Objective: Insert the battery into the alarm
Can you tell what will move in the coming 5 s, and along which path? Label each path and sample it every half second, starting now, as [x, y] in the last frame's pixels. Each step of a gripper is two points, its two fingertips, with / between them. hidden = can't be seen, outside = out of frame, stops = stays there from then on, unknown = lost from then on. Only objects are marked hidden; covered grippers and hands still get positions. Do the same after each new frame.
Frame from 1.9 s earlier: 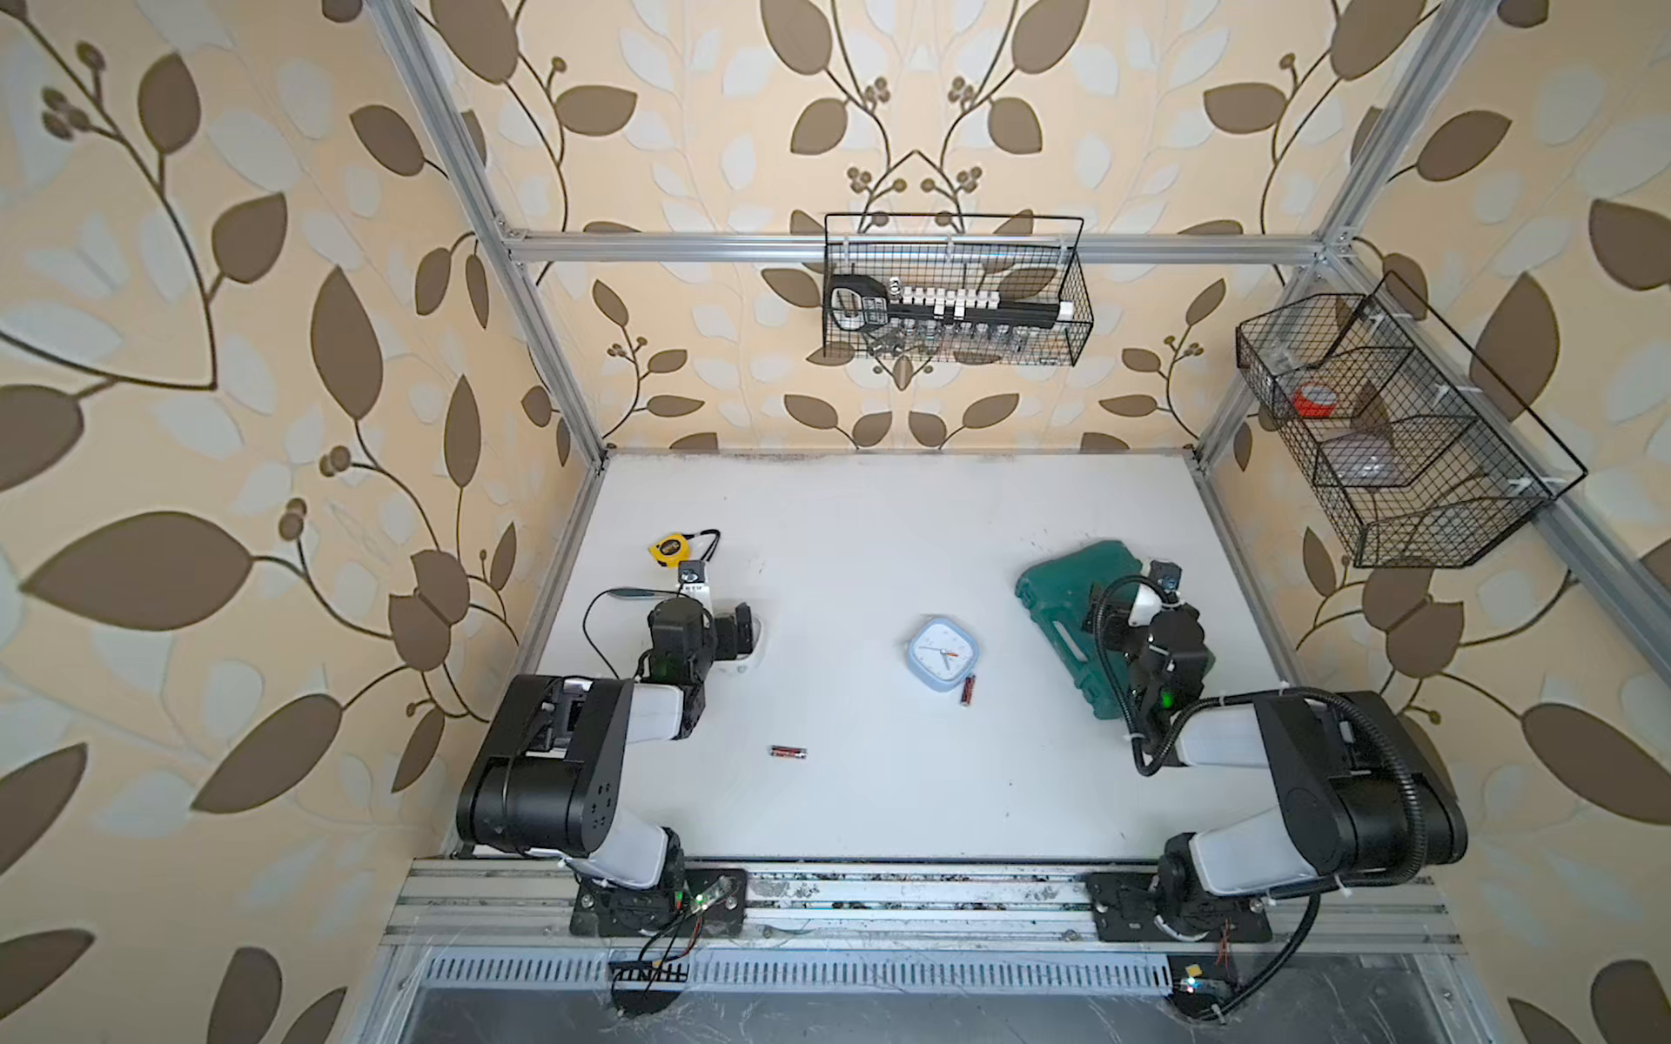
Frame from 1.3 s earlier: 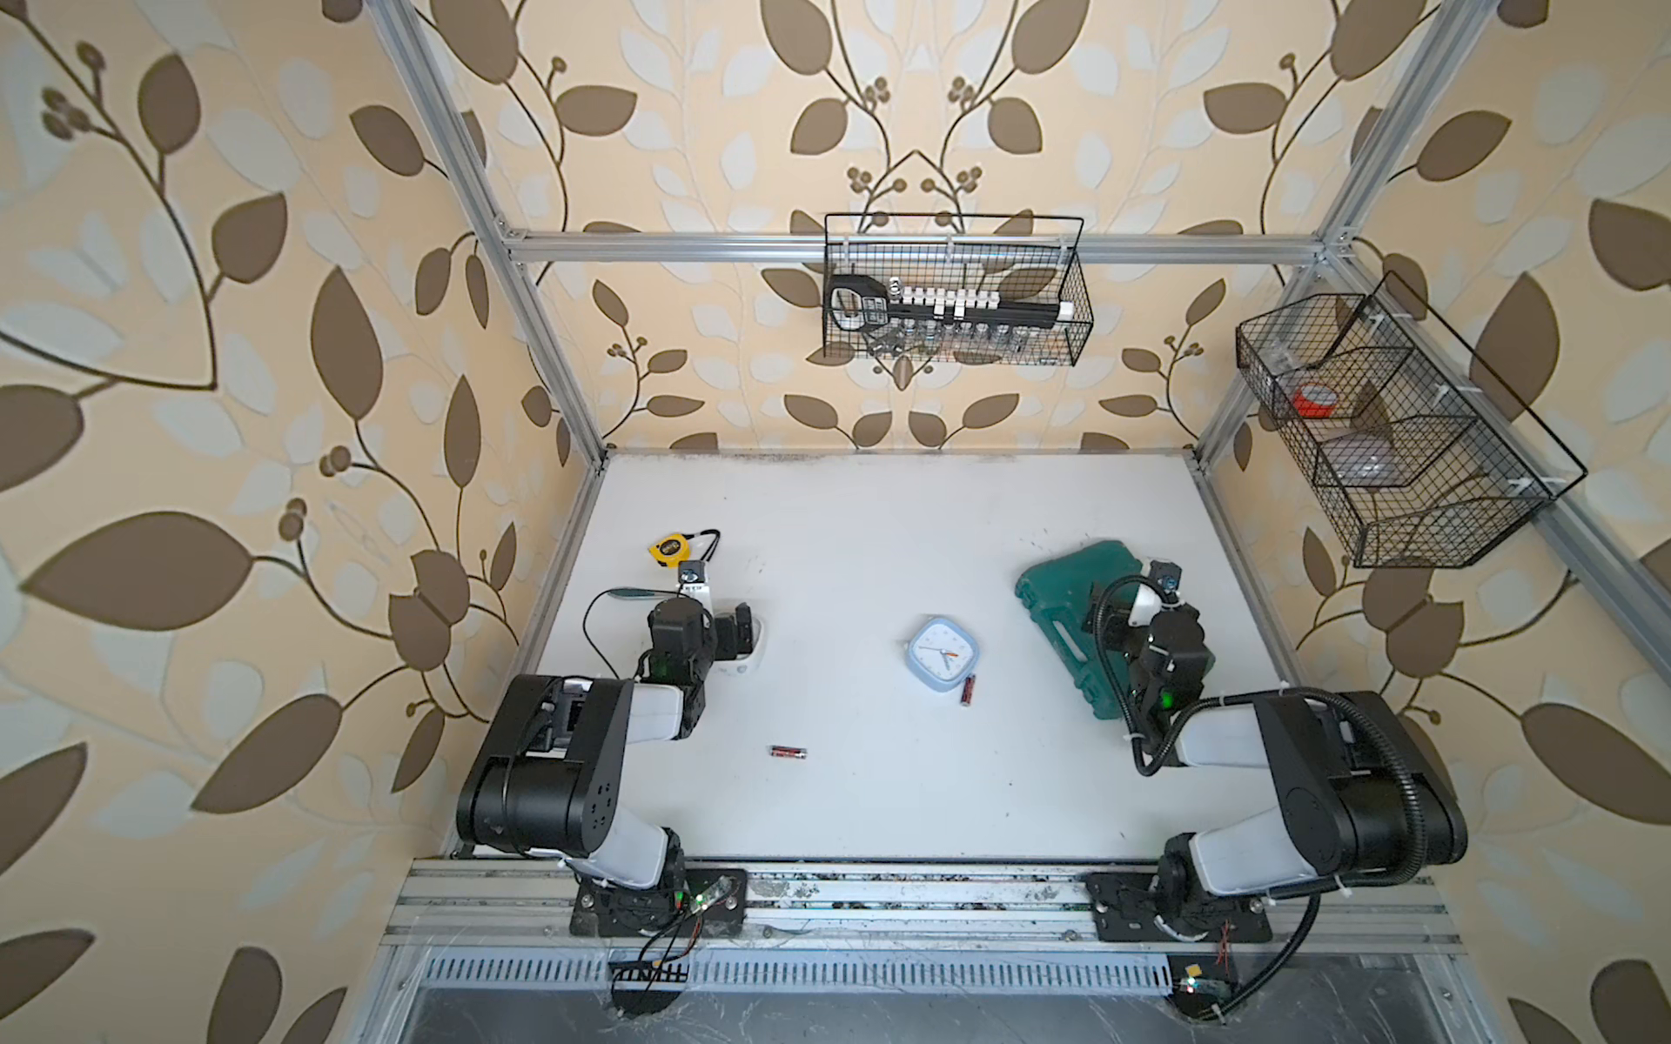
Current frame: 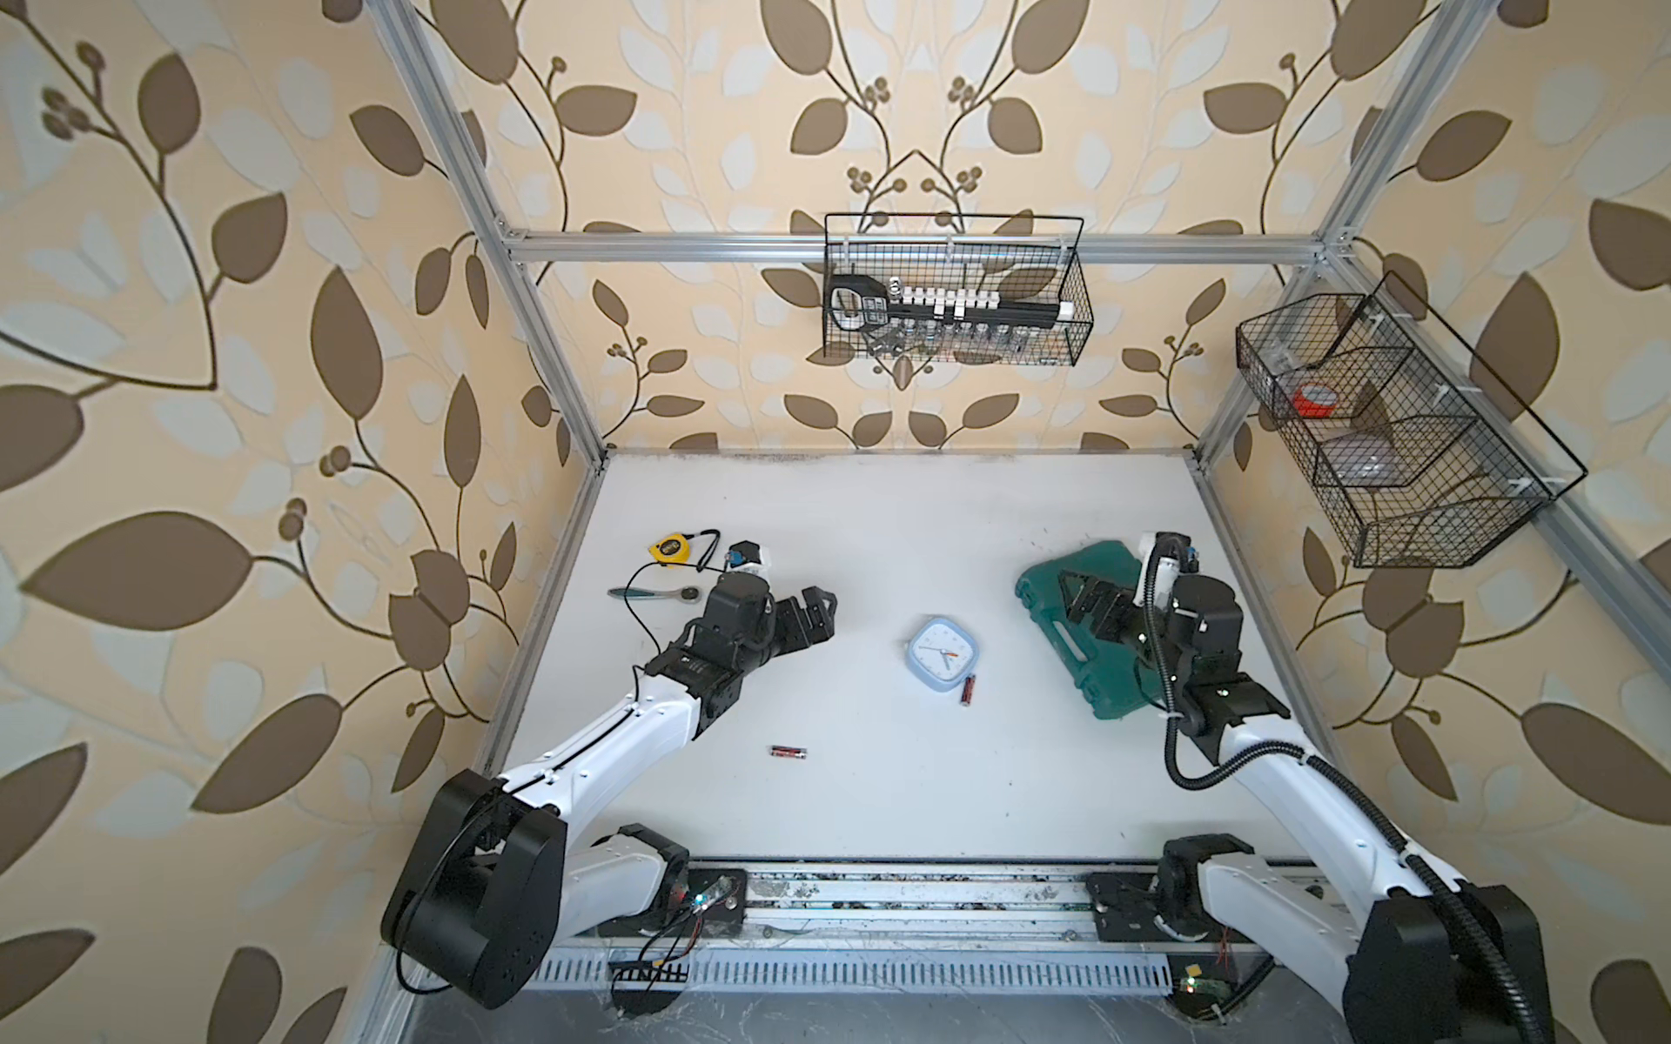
robot's left gripper: [777, 616]/[833, 600] [823, 662]/[869, 632] [858, 678]/[902, 648] [896, 670]/[938, 641] [904, 665]/[942, 635] [912, 666]/[940, 642] [913, 667]/[935, 648] [917, 659]/[935, 644] [917, 656]/[934, 643] [909, 650]/[928, 641] [897, 626]/[918, 625]
robot's right gripper: [1060, 574]/[1113, 587] [973, 639]/[1009, 649] [969, 658]/[991, 665] [965, 655]/[984, 662] [969, 647]/[985, 656] [969, 646]/[982, 655] [965, 645]/[978, 655] [961, 642]/[978, 656] [958, 643]/[976, 659] [968, 627]/[987, 644] [972, 625]/[994, 642]

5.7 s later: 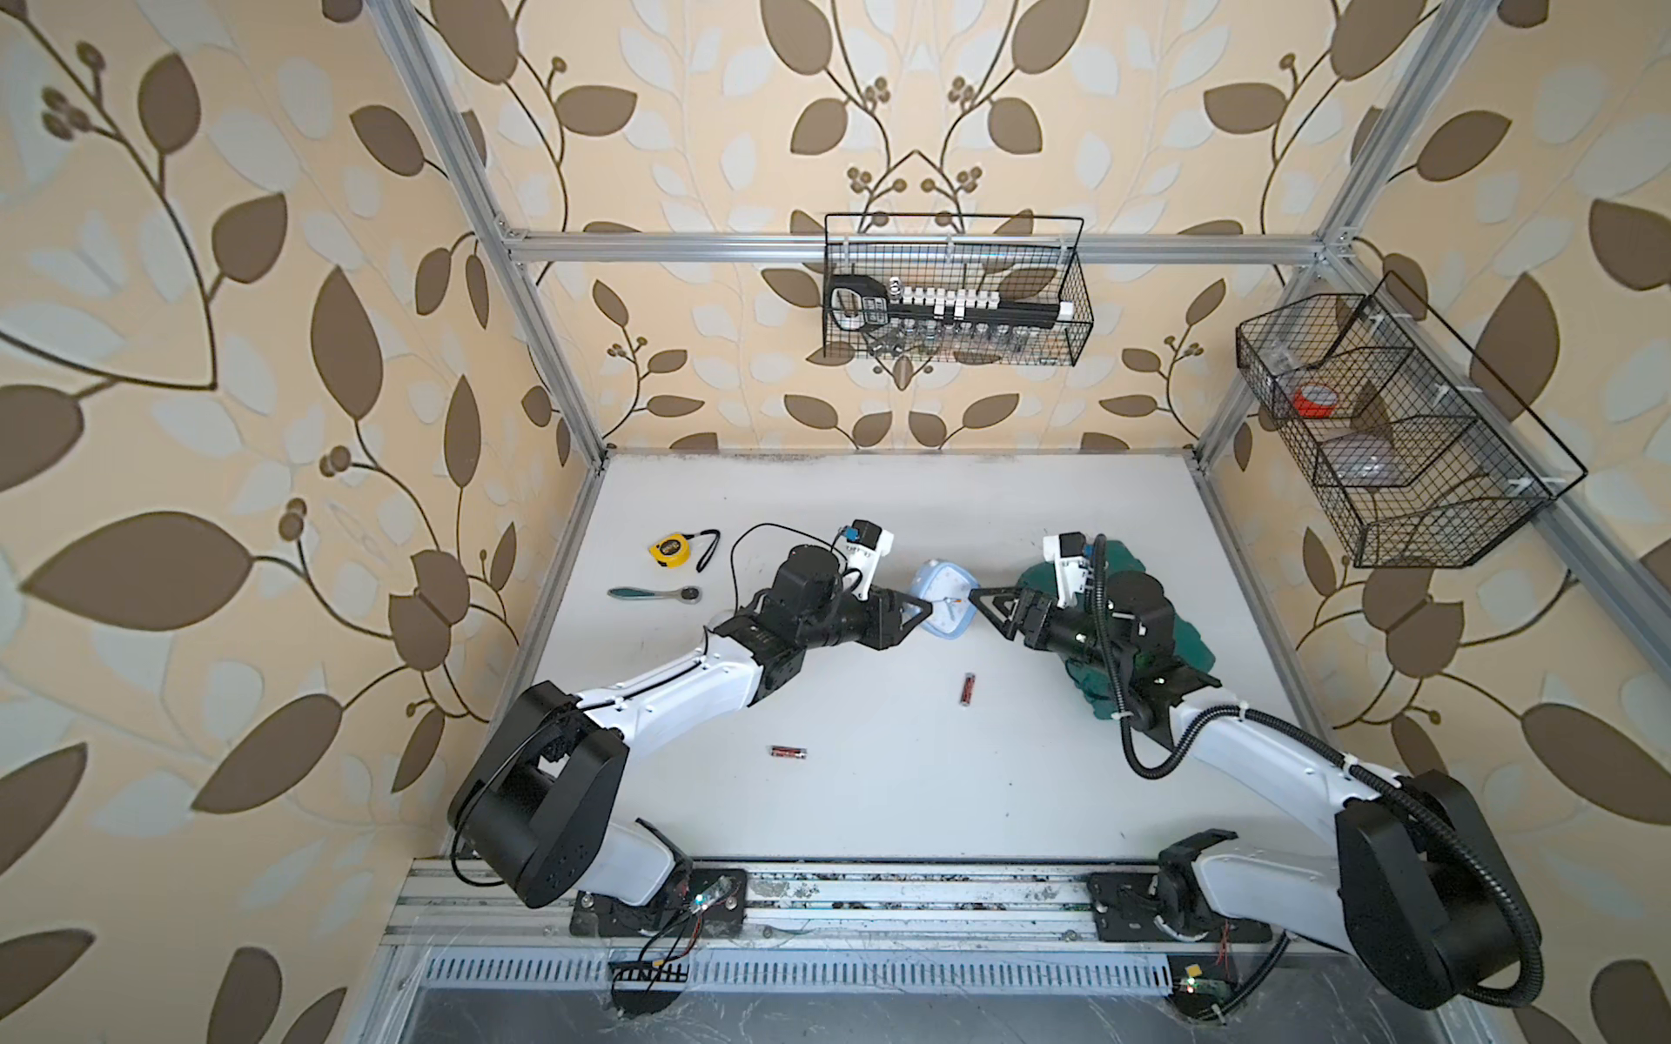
light blue alarm clock: [945, 598] [906, 582] [895, 569] [916, 596] [932, 603] [935, 598] [943, 594] [952, 591] [961, 587] [890, 639] [885, 656]
light blue battery cover: hidden hidden hidden [929, 586] [945, 595] [948, 592] [956, 591] [965, 589] [974, 587] [906, 637] [903, 653]
robot's left gripper: [911, 603]/[929, 608] [877, 585]/[898, 597] [871, 571]/[892, 589] [894, 589]/[907, 610] [914, 596]/[924, 617] [918, 594]/[927, 614] [919, 593]/[927, 612] [908, 581]/[942, 630] [843, 569]/[907, 598] [806, 596]/[869, 590] [801, 623]/[859, 607]
robot's right gripper: [972, 595]/[993, 601] [974, 588]/[999, 595] [971, 584]/[999, 606] [961, 563]/[993, 598] [941, 568]/[964, 611] [949, 570]/[962, 605] [949, 580]/[956, 602] [974, 580]/[984, 599] [970, 585]/[983, 598] [902, 633]/[914, 642] [900, 650]/[913, 659]

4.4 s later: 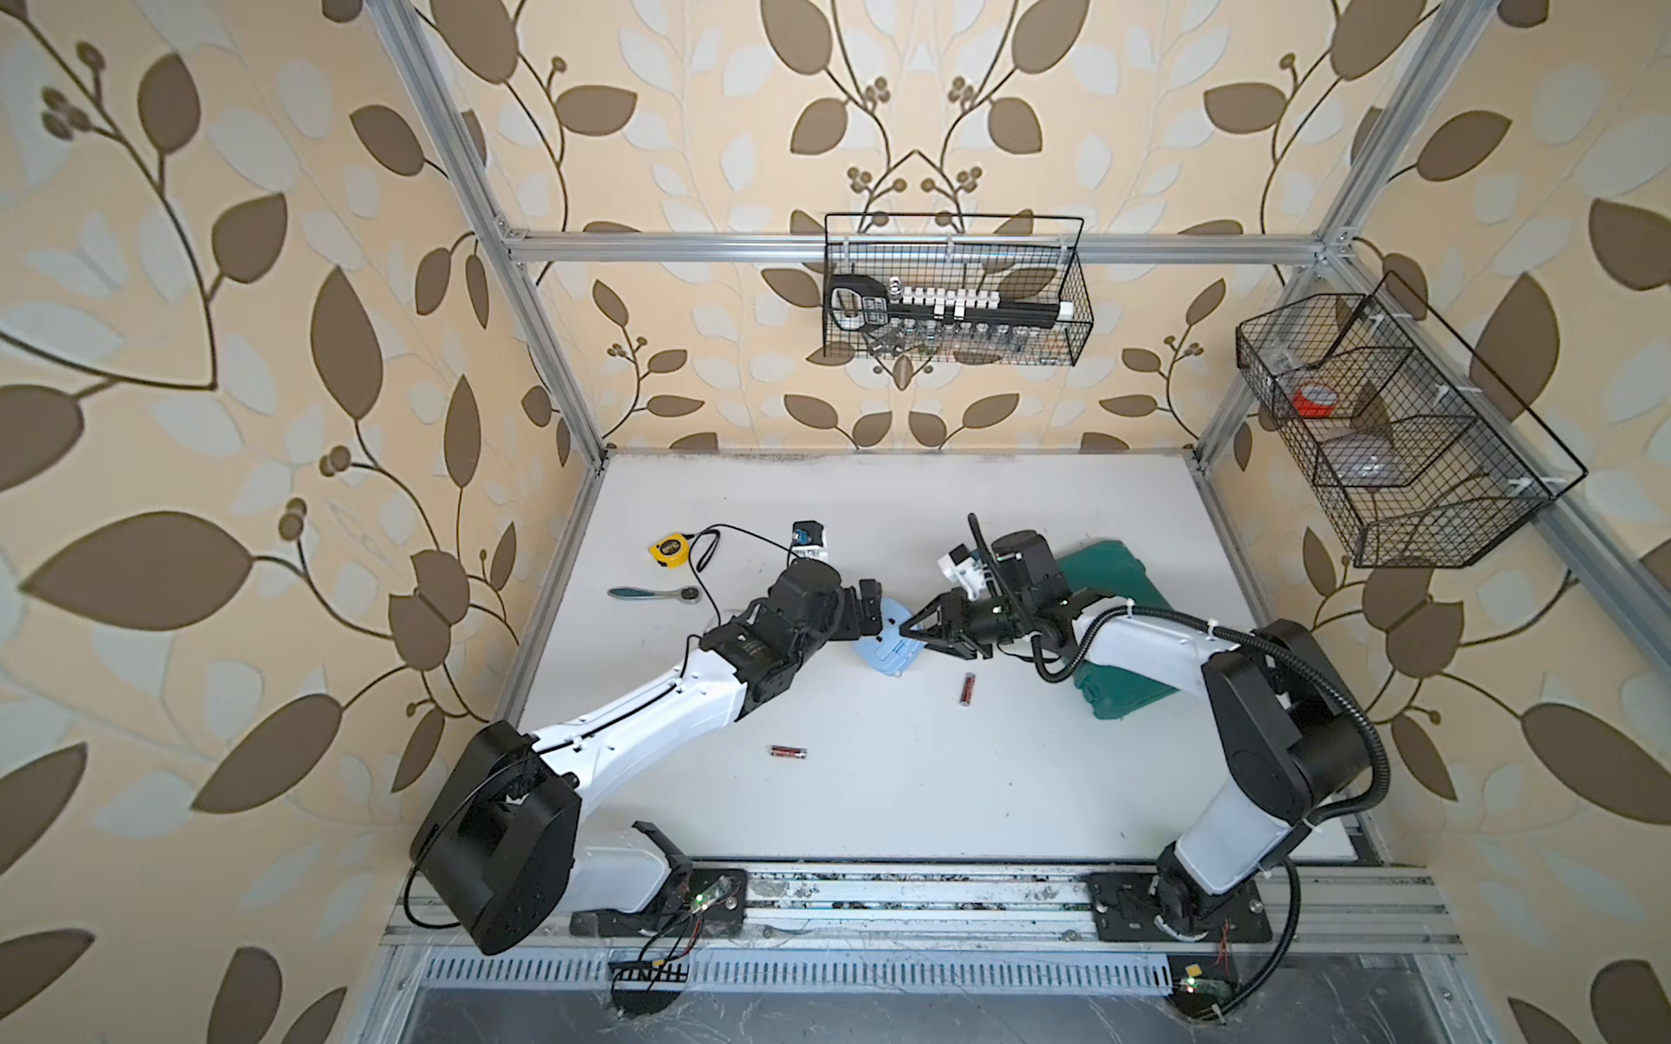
robot's left gripper: [813, 591]/[876, 587] [800, 622]/[860, 607] [816, 645]/[871, 627] [825, 645]/[875, 622] [841, 645]/[883, 622] [856, 660]/[879, 643] stops
robot's right gripper: [903, 630]/[915, 639] [901, 651]/[913, 659] [896, 651]/[914, 664] [890, 632]/[913, 648] [900, 616]/[932, 633] [935, 615]/[965, 629] [921, 640]/[938, 648] [916, 643]/[926, 647] stops

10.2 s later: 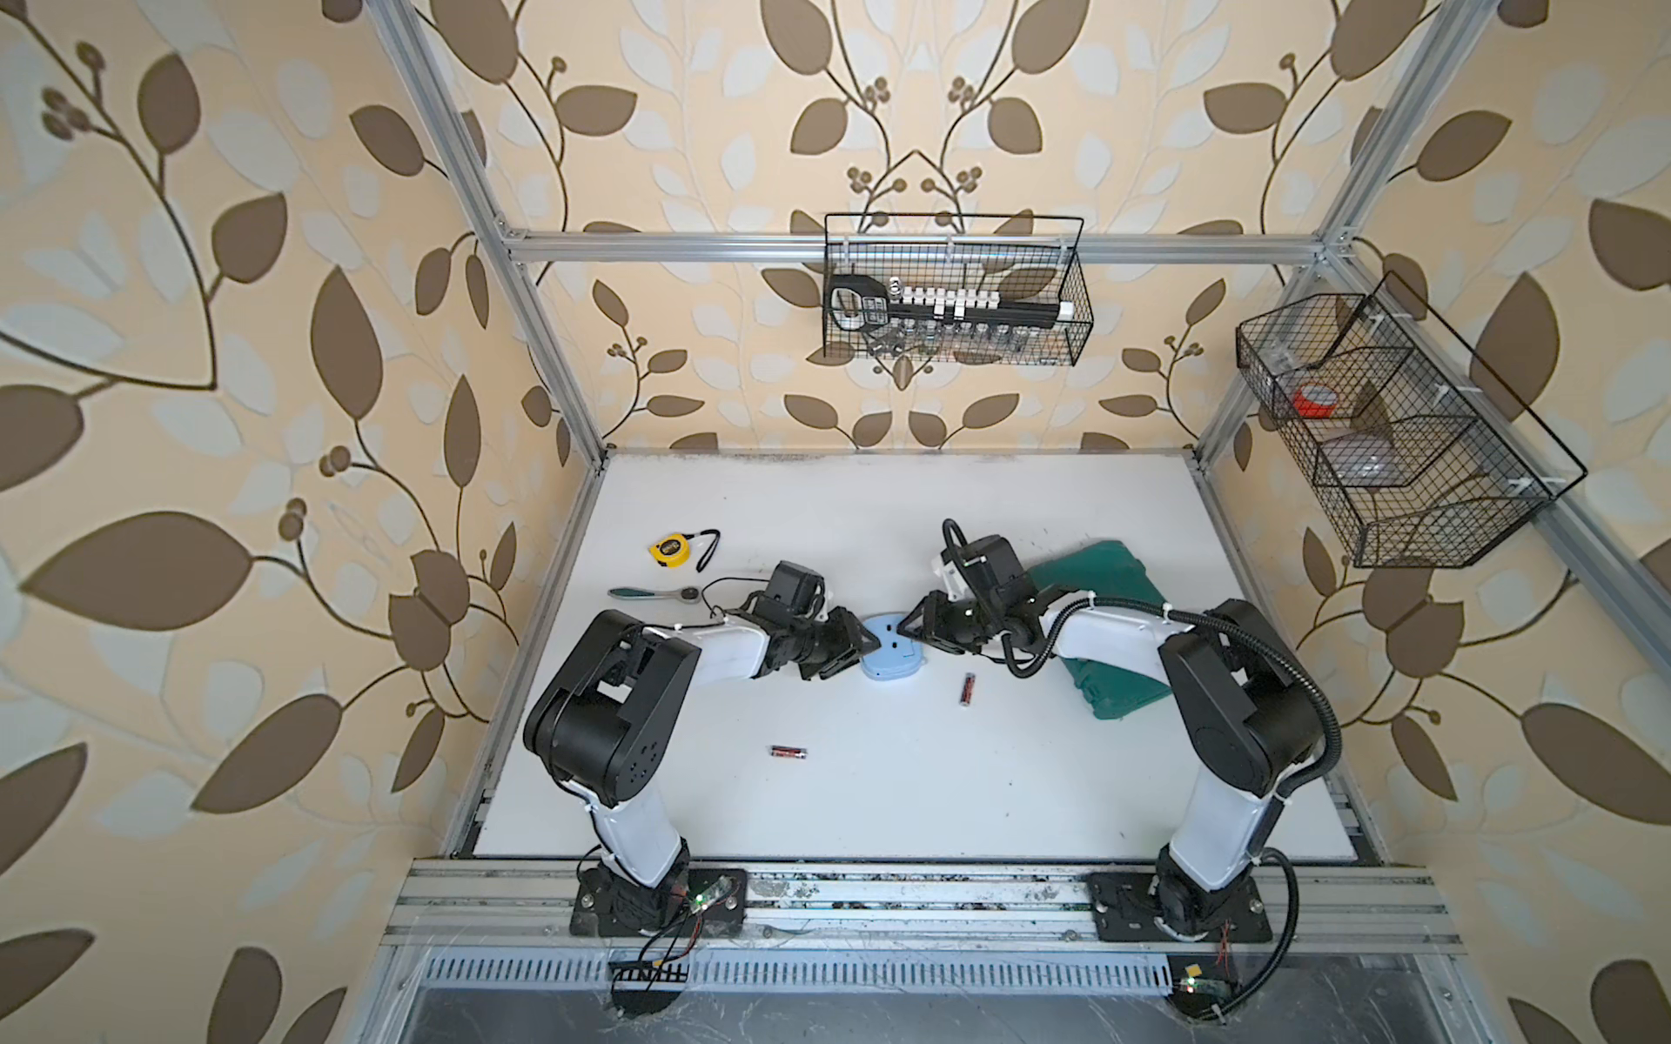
light blue battery cover: [909, 637] [909, 637] [909, 637] [910, 637] [911, 637] [911, 637] [911, 637] [911, 637] [911, 637] [911, 635] [943, 632]
robot's right gripper: [898, 630]/[912, 636] [901, 629]/[912, 635] [901, 626]/[910, 632] [907, 629]/[919, 636] [906, 632]/[918, 639] [900, 631]/[913, 637] [903, 629]/[909, 632] [906, 640]/[913, 642] [906, 641]/[912, 644] [912, 643]/[913, 644] [933, 619]/[934, 620]

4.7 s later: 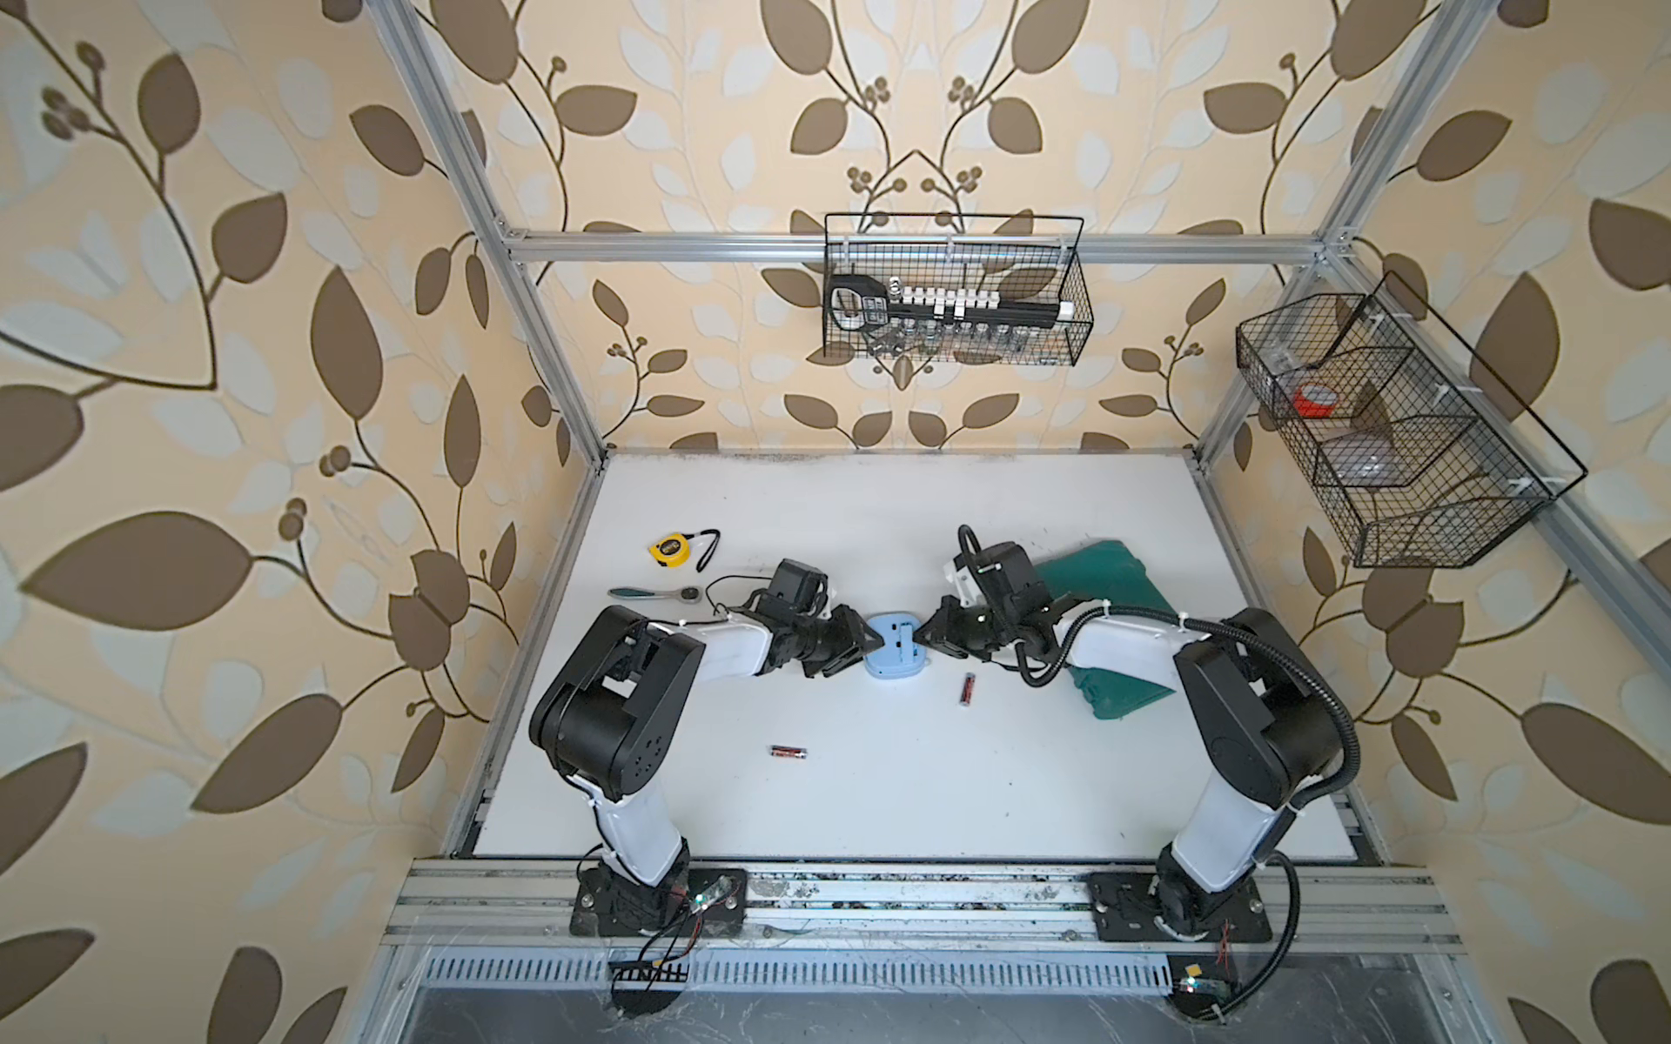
light blue battery cover: [911, 634] [963, 631] [986, 634] [987, 639] hidden hidden hidden hidden hidden hidden hidden
robot's right gripper: [914, 636]/[916, 637] [974, 614]/[975, 615] [991, 634]/[997, 638] [976, 631]/[1007, 639] [957, 681]/[984, 684] [957, 685]/[975, 688] [966, 680]/[973, 681] [942, 633]/[949, 633] [906, 612]/[911, 611] [898, 614]/[903, 613] [905, 616]/[924, 613]

